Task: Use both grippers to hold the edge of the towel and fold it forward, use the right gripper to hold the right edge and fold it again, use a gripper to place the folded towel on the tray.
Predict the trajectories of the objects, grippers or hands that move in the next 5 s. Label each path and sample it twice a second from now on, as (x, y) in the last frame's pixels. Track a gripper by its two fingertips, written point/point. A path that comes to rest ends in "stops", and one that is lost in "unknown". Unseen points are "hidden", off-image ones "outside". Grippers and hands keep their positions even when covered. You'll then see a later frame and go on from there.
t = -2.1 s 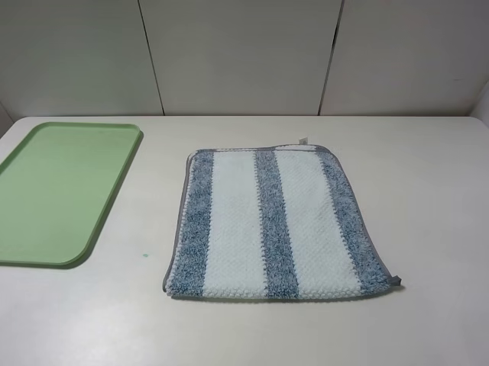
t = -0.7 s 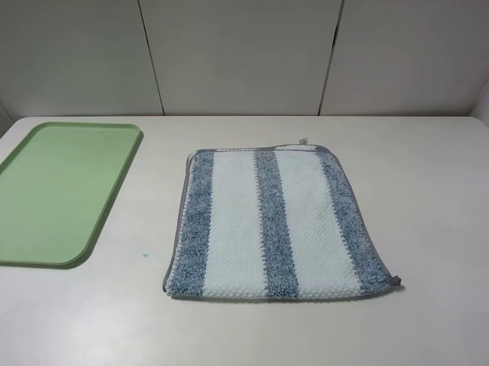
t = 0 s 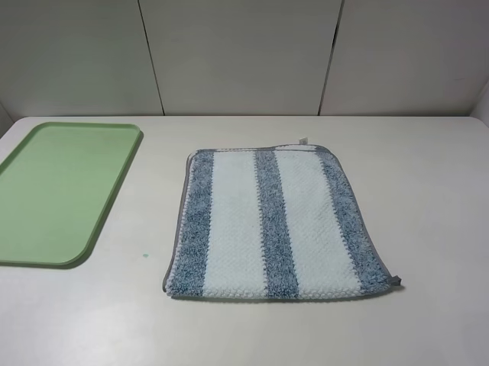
left gripper: outside outside outside (84, 253)/(77, 172) (115, 277)/(113, 199) (145, 301)/(147, 225) (149, 305)/(155, 233) (155, 309)/(163, 239) (160, 303)/(168, 235) (165, 297)/(172, 231) (176, 299)/(182, 236)
right gripper: outside outside outside (389, 229)/(415, 158) (376, 247)/(389, 172) (363, 265)/(364, 187) (363, 287)/(361, 213) (365, 312)/(359, 242) (360, 318)/(354, 252) (355, 323)/(349, 262) (352, 326)/(345, 268)

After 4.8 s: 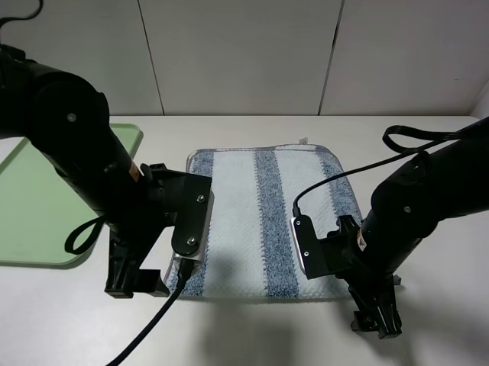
blue and white striped towel: (274, 224) (274, 224) (274, 224) (273, 225) (273, 227) (272, 230) (271, 229) (271, 232) (279, 249) (285, 254) (289, 247)
left gripper: (168, 294)/(175, 229) (185, 304)/(190, 243) (202, 313)/(206, 257) (208, 305)/(210, 275) (210, 293)/(211, 286) (211, 287)/(211, 283) (206, 285)/(207, 281) (203, 285)/(204, 281) (206, 313)/(208, 308) (208, 305)/(209, 299) (208, 261)/(209, 256)
right gripper: (353, 326)/(346, 268) (351, 326)/(345, 268) (350, 326)/(343, 268) (348, 324)/(342, 270) (342, 311)/(338, 275) (332, 287)/(332, 282) (334, 288)/(334, 282) (346, 289)/(346, 283) (373, 292)/(375, 286) (386, 283)/(388, 276) (385, 263)/(387, 256)

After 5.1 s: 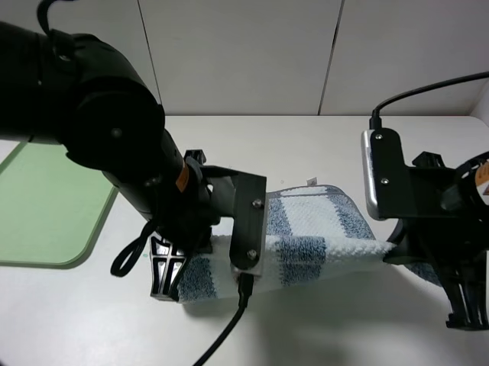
blue and white striped towel: (290, 246) (282, 240) (273, 234) (268, 230) stops
left gripper: (208, 251)/(209, 246) (202, 232)/(203, 227) (196, 213)/(197, 209) (194, 204)/(193, 195) (200, 225)/(194, 172) (195, 206)/(178, 142) (133, 128)/(76, 61) outside outside outside outside
right gripper: (384, 259)/(387, 252) (364, 236)/(365, 230) (344, 214)/(344, 208) (330, 200)/(330, 191) (318, 213)/(321, 162) (305, 213)/(319, 168) (305, 226)/(341, 188) (306, 233)/(346, 193) (306, 233)/(346, 193) (303, 231)/(349, 193) (298, 229)/(354, 193)

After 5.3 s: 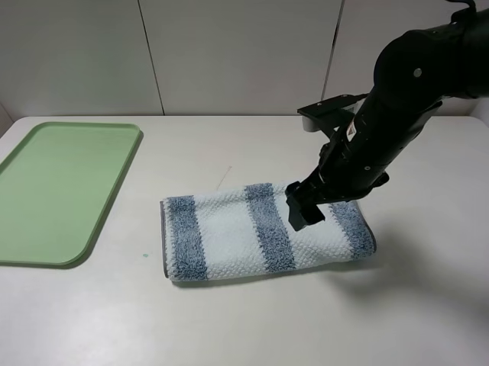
blue and white striped towel: (267, 230) (267, 230) (267, 230) (267, 230) (267, 230) (267, 230) (272, 230) (298, 221) (329, 207) (358, 190) (343, 199)
right gripper: (295, 228)/(358, 193) (301, 218)/(364, 192) (322, 199)/(382, 186) (340, 204)/(394, 199) (339, 221)/(389, 217) (337, 226)/(385, 222) (343, 223)/(356, 221) (368, 199)/(374, 197) (397, 168)/(402, 166) (418, 144)/(423, 142) (383, 154)/(389, 152)

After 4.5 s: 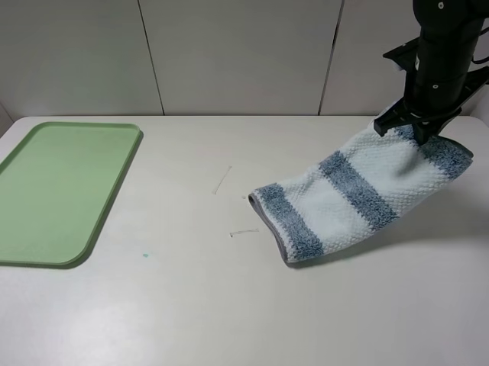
blue and white striped towel: (358, 190) (344, 199) (329, 207) (313, 212) stops
right gripper: (419, 144)/(425, 142) (385, 154)/(390, 152) (348, 164)/(353, 163) (308, 178)/(322, 173) (278, 187)/(330, 168) (288, 193)/(348, 169) (324, 206)/(387, 174) (423, 247)/(453, 217) (480, 271)/(487, 244) outside outside

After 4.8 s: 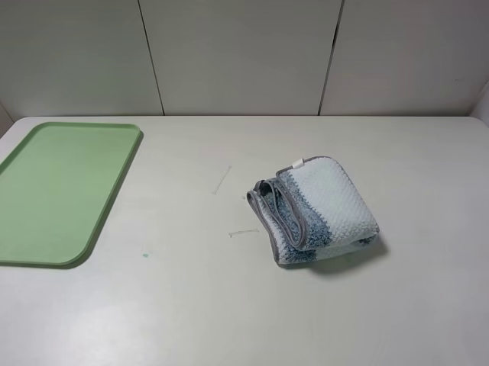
left gripper: outside outside outside outside outside (15, 157)/(0, 149) (149, 156)/(82, 146) (242, 175)/(178, 165) (288, 197)/(226, 190) (305, 213)/(249, 212) (315, 217)/(274, 214)

